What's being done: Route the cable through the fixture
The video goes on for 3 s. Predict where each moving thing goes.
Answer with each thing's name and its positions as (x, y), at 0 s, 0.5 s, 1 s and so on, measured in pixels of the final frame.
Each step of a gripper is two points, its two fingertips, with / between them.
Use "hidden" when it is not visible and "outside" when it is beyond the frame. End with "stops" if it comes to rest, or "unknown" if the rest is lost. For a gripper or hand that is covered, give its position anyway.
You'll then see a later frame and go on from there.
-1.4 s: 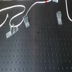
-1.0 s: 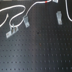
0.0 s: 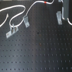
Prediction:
robot gripper: (60, 2)/(60, 0) (59, 4)/(58, 2) (58, 5)/(58, 4) (57, 8)/(57, 6) (56, 10)/(56, 8) (54, 12)/(54, 10) (53, 14)/(53, 12)

